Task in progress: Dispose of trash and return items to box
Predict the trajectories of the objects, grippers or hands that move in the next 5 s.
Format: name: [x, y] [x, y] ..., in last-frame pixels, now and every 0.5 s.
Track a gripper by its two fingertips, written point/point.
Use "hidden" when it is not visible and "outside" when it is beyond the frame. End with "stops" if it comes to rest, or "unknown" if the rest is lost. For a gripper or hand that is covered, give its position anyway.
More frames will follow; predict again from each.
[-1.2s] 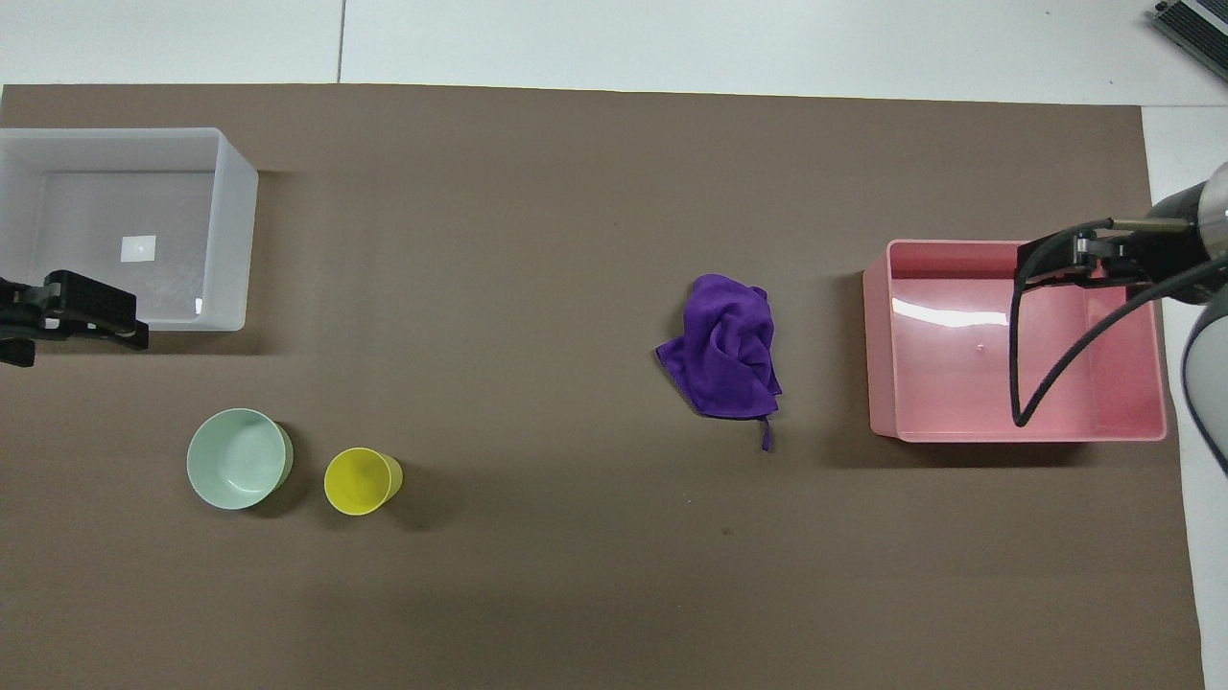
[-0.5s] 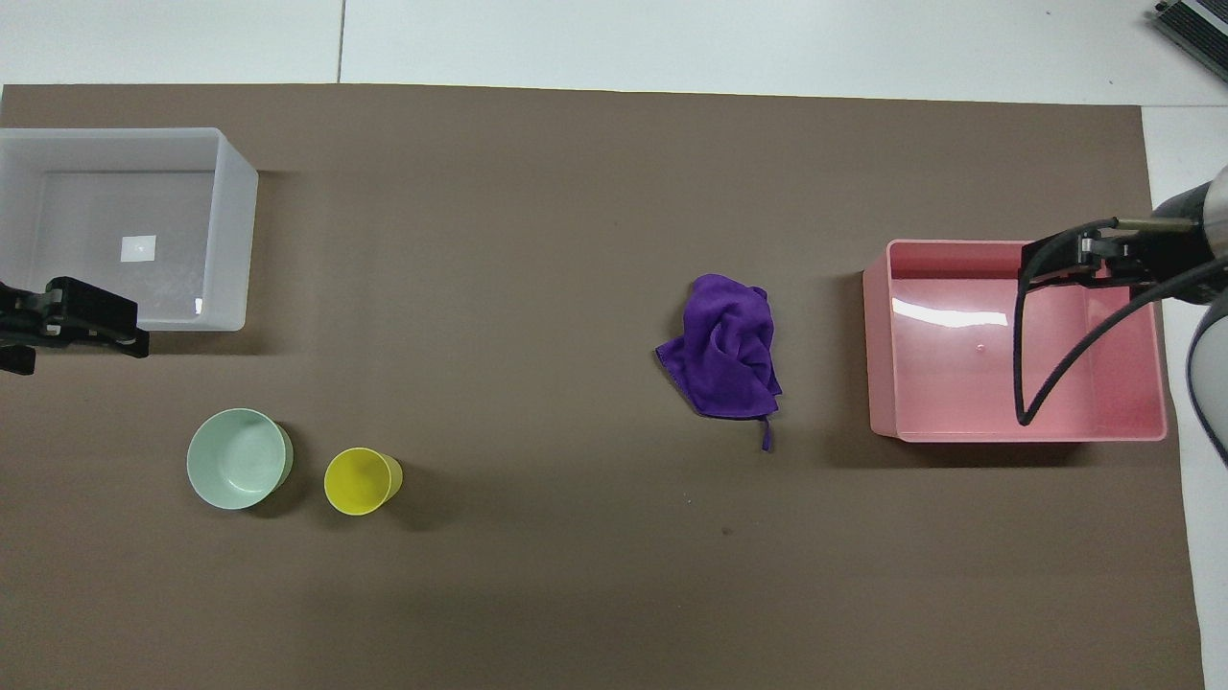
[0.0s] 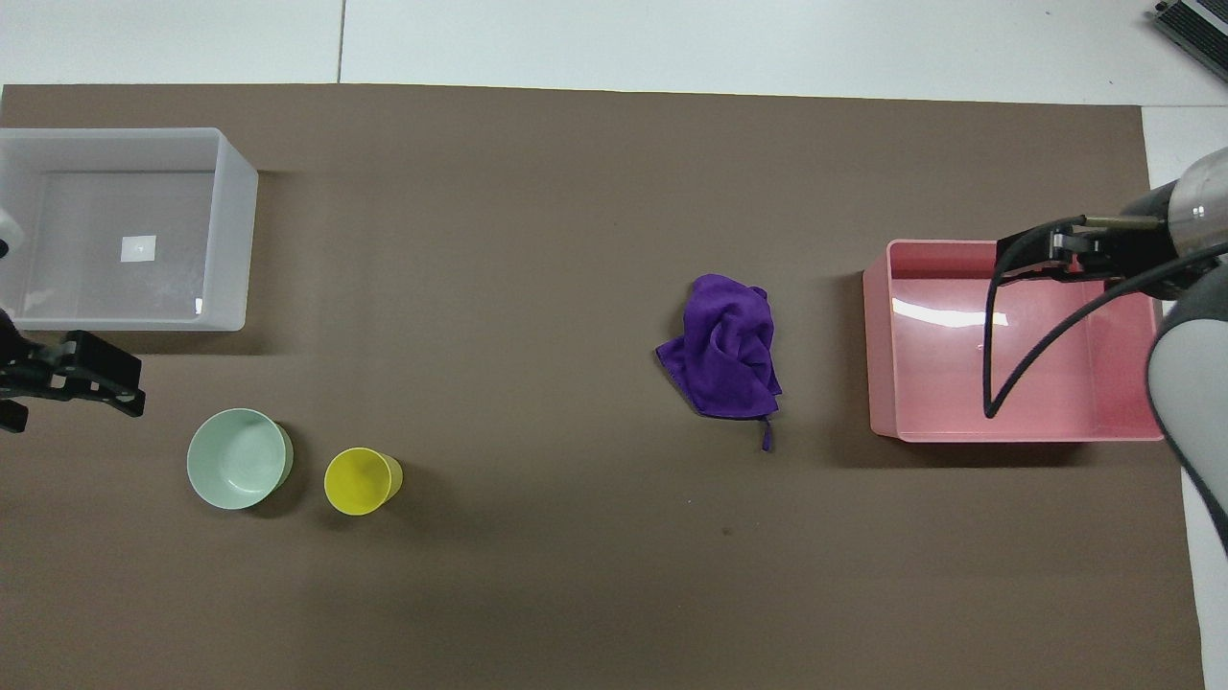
pale green bowl: [240, 458] [240, 458] [240, 458] [240, 458] [240, 450] [141, 370] [114, 302] [114, 245] [130, 245] stops
purple cloth: [723, 351] [723, 351] [723, 351] [723, 351] [723, 351] [719, 351] [738, 350] [767, 349] [869, 354] [965, 349] [956, 355]
robot's left gripper: [131, 404]/[21, 419] [160, 421]/[66, 433] [200, 447]/[128, 458] [234, 465]/[187, 473] [217, 463]/[214, 464] [121, 396]/[118, 397] [18, 239]/[15, 240] [84, 261]/[81, 261] [98, 239]/[58, 251] [136, 237]/[58, 250] [268, 410]/[191, 408]
robot's right gripper: [1106, 283]/[1002, 273] [986, 272]/[897, 260] [839, 296]/[763, 288] [796, 302]/[728, 293] [762, 318]/[698, 309] [736, 325]/[694, 318] [720, 324]/[715, 323] [785, 321]/[780, 319] [905, 312]/[899, 310] [996, 312]/[990, 309] [984, 325]/[978, 322]

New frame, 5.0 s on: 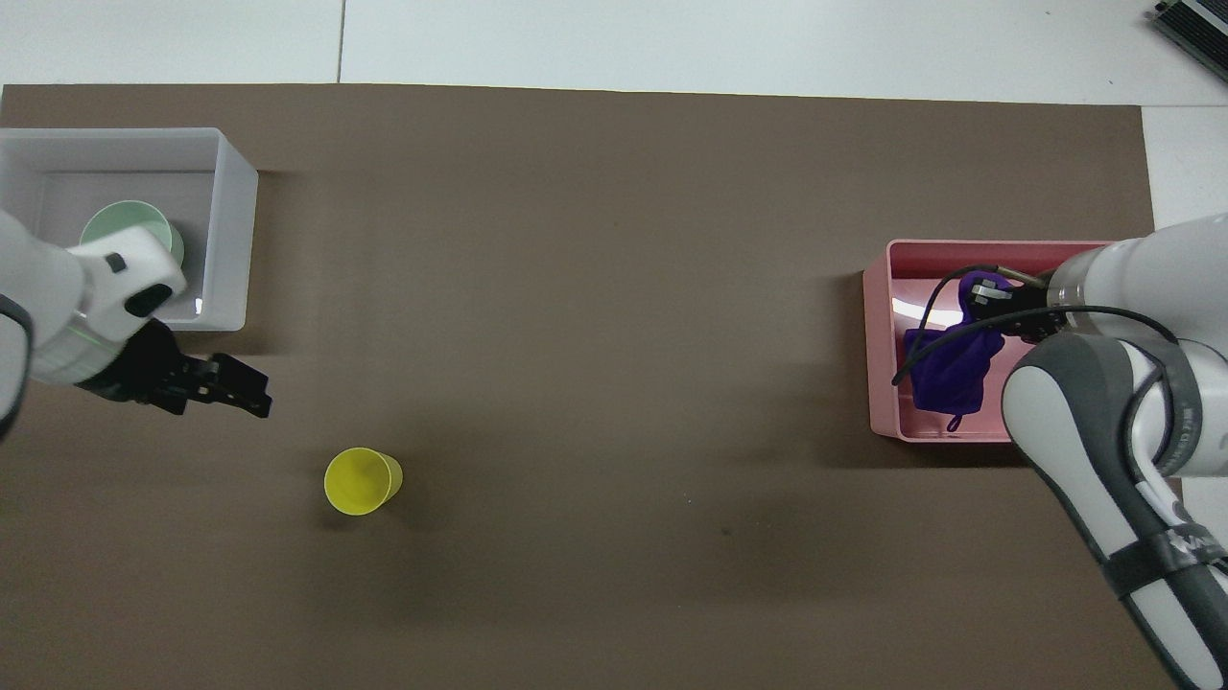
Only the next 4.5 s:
yellow cup: [363, 481] [363, 481] [358, 483] [275, 416] [98, 277] [97, 233] [128, 220] stops
robot's left gripper: [266, 408]/[188, 406] [353, 485]/[289, 477] [337, 483]/[333, 482] [274, 422]/[269, 422] [49, 277]/[44, 278] [85, 225]/[80, 225] [99, 221]/[95, 221] [107, 207]/[56, 209] [110, 225]/[17, 230] [169, 261]/[60, 260]
robot's right gripper: [984, 325]/[978, 322] [1018, 339]/[989, 329] [1042, 328]/[959, 308] [1064, 329]/[968, 311] [1084, 323]/[984, 307] stops

